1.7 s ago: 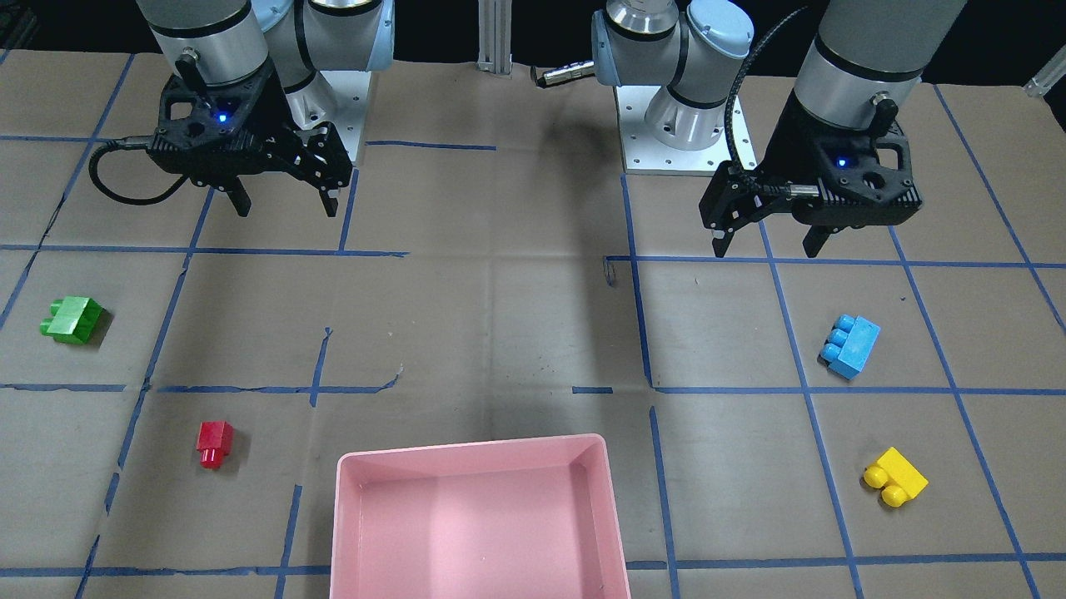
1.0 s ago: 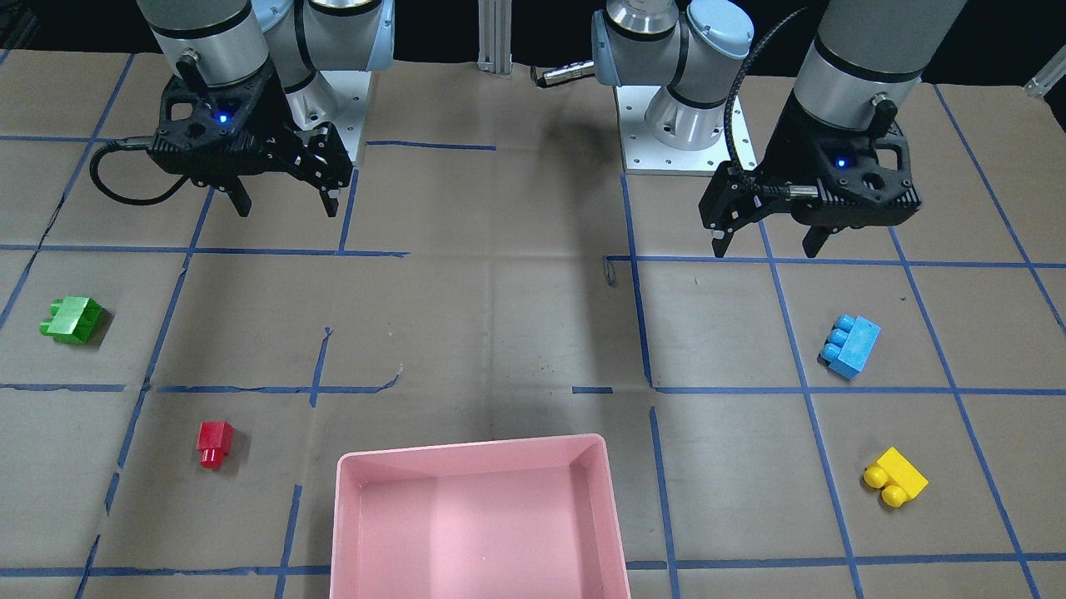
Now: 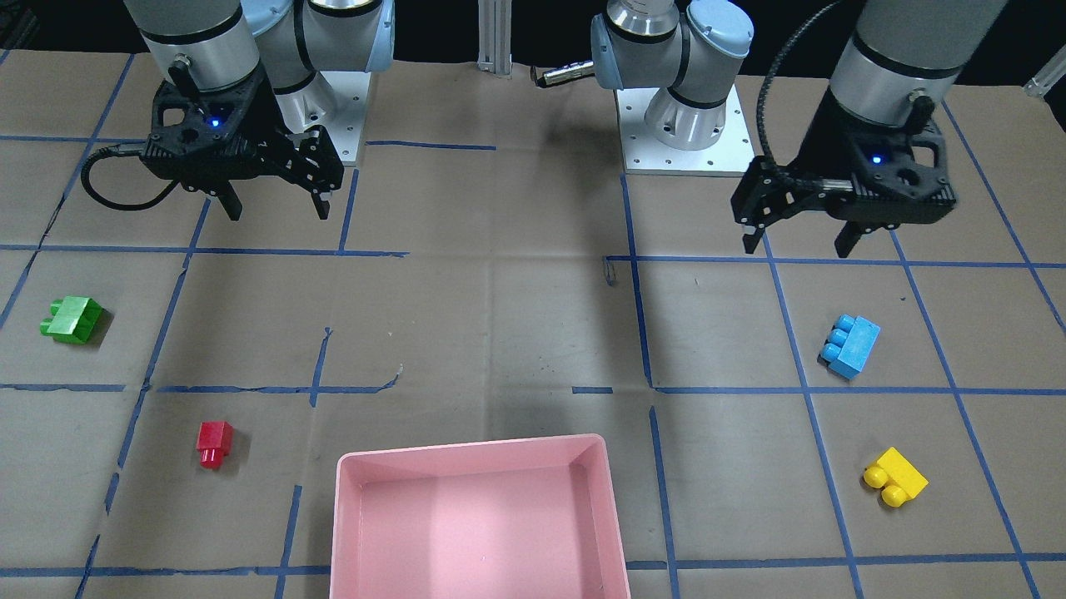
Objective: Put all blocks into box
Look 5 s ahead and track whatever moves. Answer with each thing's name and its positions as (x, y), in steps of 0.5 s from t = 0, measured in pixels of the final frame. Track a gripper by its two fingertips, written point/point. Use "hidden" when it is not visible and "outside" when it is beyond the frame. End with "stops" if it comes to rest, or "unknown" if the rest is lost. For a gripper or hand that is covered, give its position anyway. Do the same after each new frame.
green block: (72, 319) (72, 319) (72, 319) (72, 319) (72, 319) (72, 319) (72, 319) (72, 319) (70, 319) (58, 319) (20, 330)
blue block: (849, 344) (849, 344) (849, 344) (849, 344) (849, 344) (849, 345) (849, 347) (849, 348) (876, 353) (910, 364) (918, 394)
robot's left gripper: (836, 255)/(753, 251) (988, 261)/(904, 246) (1047, 277)/(970, 244) (992, 312)/(926, 275) (917, 353)/(860, 320) (881, 371)/(829, 339) (872, 372)/(823, 340) (864, 366)/(822, 339) (871, 360)/(839, 340) (926, 373)/(887, 356) (949, 404)/(902, 394)
robot's right gripper: (324, 218)/(244, 218) (310, 217)/(231, 216) (184, 232)/(103, 233) (55, 264)/outside (50, 303)/outside (67, 328)/(4, 324) (90, 330)/(30, 327) (94, 328)/(33, 327) (91, 327)/(38, 326) (82, 327)/(42, 326) (24, 337)/outside

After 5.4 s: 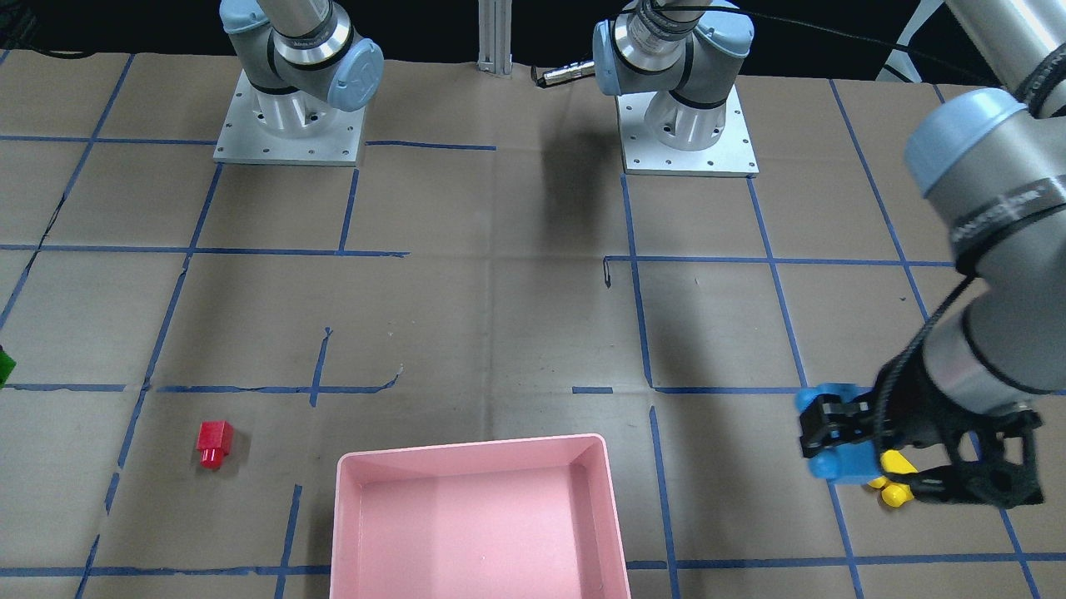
green block: (0, 364) (93, 424) (187, 484) (308, 538) (491, 579) (569, 592) (580, 589) stops
blue block: (838, 433) (723, 479) (607, 525) (530, 554) (534, 542) stops
robot's left gripper: (859, 448)/(807, 446) (642, 485)/(590, 492) (569, 510)/(512, 521) (607, 515)/(527, 531) (777, 507)/(695, 516) (950, 490)/(878, 505) (991, 466)/(931, 488) (950, 454)/(898, 477) (932, 463)/(883, 486) (929, 473)/(884, 495) (922, 478)/(885, 495)
robot's right gripper: outside (92, 488)/(29, 504) (226, 522)/(171, 538) (306, 543)/(254, 556) (428, 579)/(401, 584) (471, 574)/(462, 576) (442, 559)/(389, 566) (311, 484)/(221, 495) (246, 454)/(165, 461) (245, 440)/(175, 443) (246, 438)/(179, 440)

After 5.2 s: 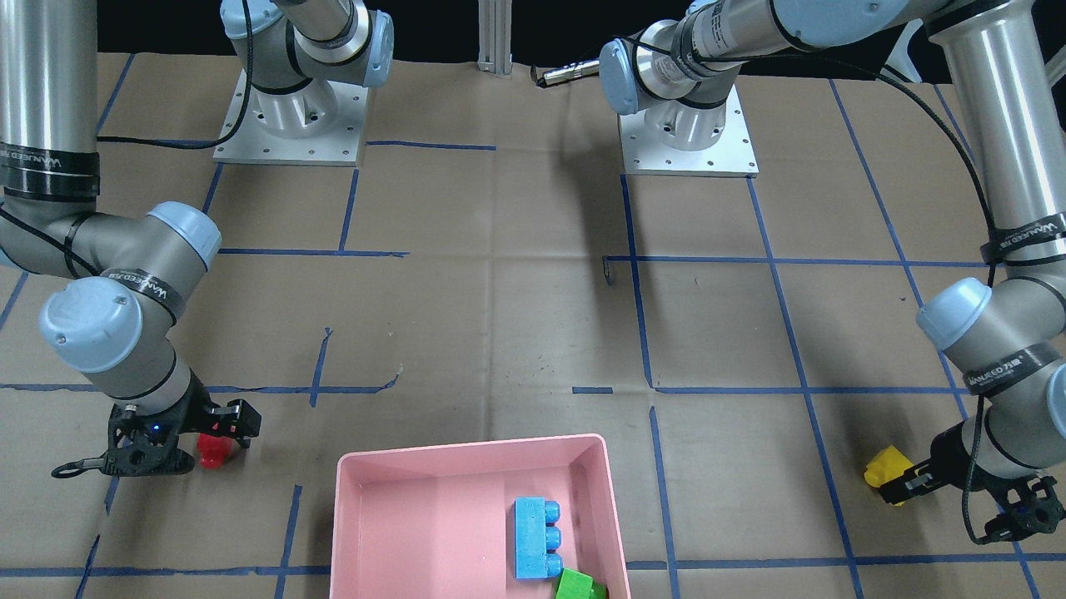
red block: (213, 443) (210, 446) (188, 455) (182, 482) (303, 513) (388, 534) hidden hidden hidden hidden hidden
yellow block: (893, 474) (908, 473) (925, 478) (909, 493) (806, 506) (705, 517) (610, 522) (530, 540) (450, 559) (391, 572) (391, 572)
robot's left gripper: (919, 479)/(885, 494) (921, 476)/(887, 492) (966, 478)/(928, 494) (957, 507)/(913, 518) (839, 532)/(788, 532) (744, 535)/(692, 531) (641, 539)/(588, 541) (549, 549)/(491, 556) (607, 536)/(529, 542) (778, 459)/(697, 453) (809, 325)/(726, 317)
robot's right gripper: (246, 441)/(179, 443) (236, 445)/(195, 446) (215, 453)/(188, 454) (176, 476)/(145, 478) (319, 497)/(290, 500) (424, 539)/(388, 542) (431, 550)/(356, 559) (323, 541)/(243, 556) (210, 495)/(114, 505) (236, 337)/(142, 345) (322, 248)/(237, 253)

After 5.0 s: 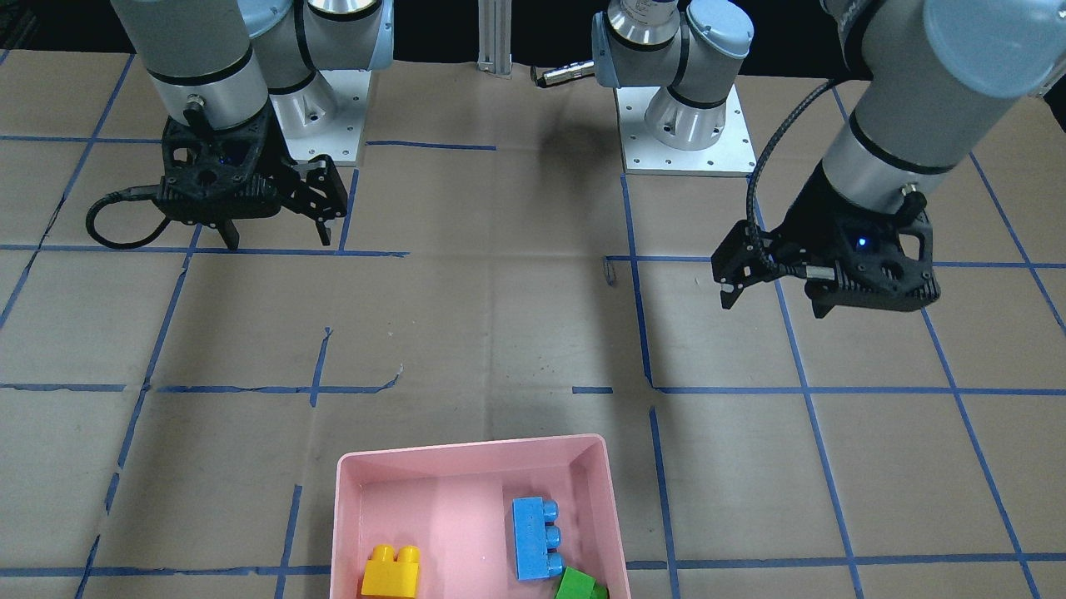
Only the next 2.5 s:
robot's left gripper: (808, 315)/(725, 307) (799, 249)/(717, 240) (792, 240)/(711, 231) stops
robot's right gripper: (324, 244)/(240, 248) (325, 209)/(240, 210) stops

